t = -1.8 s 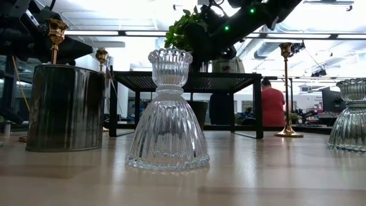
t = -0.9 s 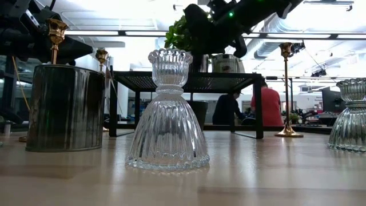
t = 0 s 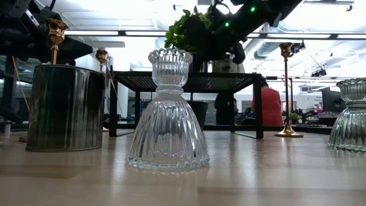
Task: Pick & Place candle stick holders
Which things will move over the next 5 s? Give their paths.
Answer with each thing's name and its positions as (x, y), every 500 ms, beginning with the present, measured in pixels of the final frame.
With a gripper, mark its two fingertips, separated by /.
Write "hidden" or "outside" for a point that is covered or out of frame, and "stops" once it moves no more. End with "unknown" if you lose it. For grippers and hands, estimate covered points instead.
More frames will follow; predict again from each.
gold candlestick holder: (287, 90) (287, 90) (287, 90) (287, 90) (287, 90) (287, 90) (287, 90) (287, 90) (287, 90) (284, 82) (279, 64)
robot's right gripper: (194, 60)/(194, 60) (181, 35)/(181, 35) (213, 42)/(213, 42) (263, 64)/(265, 67) (274, 69)/(282, 76) (285, 87)/(294, 93) (280, 85)/(290, 86) (273, 79)/(284, 81) (277, 79)/(281, 80) (278, 79)/(279, 79) (277, 57)/(277, 57)

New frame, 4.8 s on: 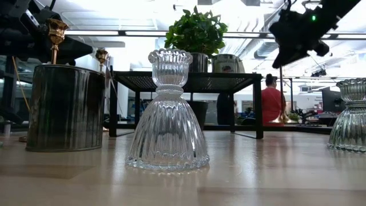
gold candlestick holder: (281, 76) (275, 45) (264, 20) (237, 22) (227, 31) (225, 34) (222, 36) (219, 38) (217, 38) stops
robot's right gripper: (274, 67)/(274, 67) (275, 35)/(275, 36) (255, 4)/(255, 4) (228, 5)/(228, 5) (220, 17)/(220, 17) (220, 23)/(220, 23) (215, 25)/(215, 25) (213, 27)/(213, 27) (210, 29)/(210, 29) stops

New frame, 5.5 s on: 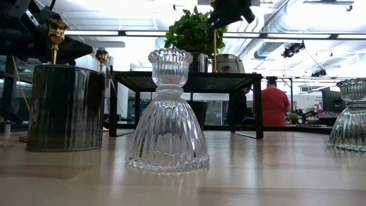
robot's left gripper: (92, 50)/(92, 50) (92, 50)/(92, 50) (93, 50)/(93, 50) (95, 51)/(95, 51) (93, 47)/(93, 47) (96, 4)/outside outside outside outside (122, 14)/outside (114, 46)/(96, 23)
robot's right gripper: (209, 24)/(214, 28) (244, 4)/(249, 13) outside outside outside outside (283, 4)/(285, 13) (280, 8)/(282, 16) (296, 5)/(289, 20) (297, 2)/(290, 18) (297, 2)/(290, 18)

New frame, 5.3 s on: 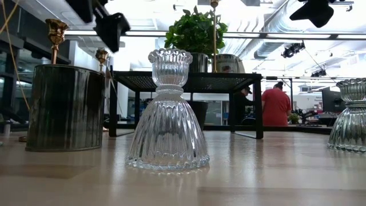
dark ribbed glass candle jar: (66, 108) (66, 108) (66, 108) (66, 108) (66, 108) (67, 108) (67, 108) (78, 84) (115, 43) (139, 28) (148, 41)
robot's left gripper: (115, 54)/(90, 26) (99, 67)/(63, 45) (98, 79)/(59, 64) (95, 87)/(50, 72) (97, 96)/(52, 86) (99, 104)/(54, 99) (92, 106)/(53, 101) (96, 92)/(71, 80) (125, 48)/(126, 30) (137, 34)/(146, 19) (143, 45)/(157, 38)

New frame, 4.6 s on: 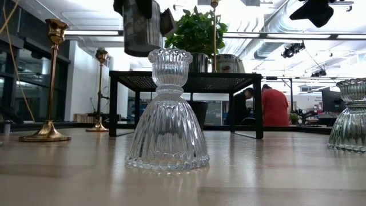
dark ribbed glass candle jar: (142, 27) (149, 45) (155, 60) (158, 62) stops
robot's left gripper: (140, 35)/(150, 22) (143, 47)/(157, 42) (147, 62)/(164, 59) (150, 64)/(169, 61) (151, 64)/(169, 60) (151, 64)/(170, 60) (150, 64)/(170, 60) (153, 55)/(170, 52) (142, 29)/(153, 25) (109, 8)/outside (78, 17)/(86, 6)

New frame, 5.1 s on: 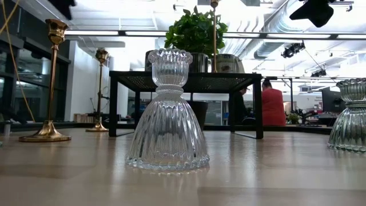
gold candlestick holder: (51, 81) (51, 81) (51, 81) (51, 81) (51, 81) (51, 81) (51, 81) (52, 81) (51, 76) (56, 53) (75, 7)
robot's left gripper: (70, 19)/(74, 7) (51, 41)/(35, 25) (54, 69)/(33, 57) (69, 67)/(55, 56) (67, 65)/(58, 58) (66, 64)/(59, 59) (65, 64)/(60, 60) (63, 63)/(61, 61) (61, 62)/(60, 62) (60, 35)/(60, 35) (83, 1)/(83, 0)

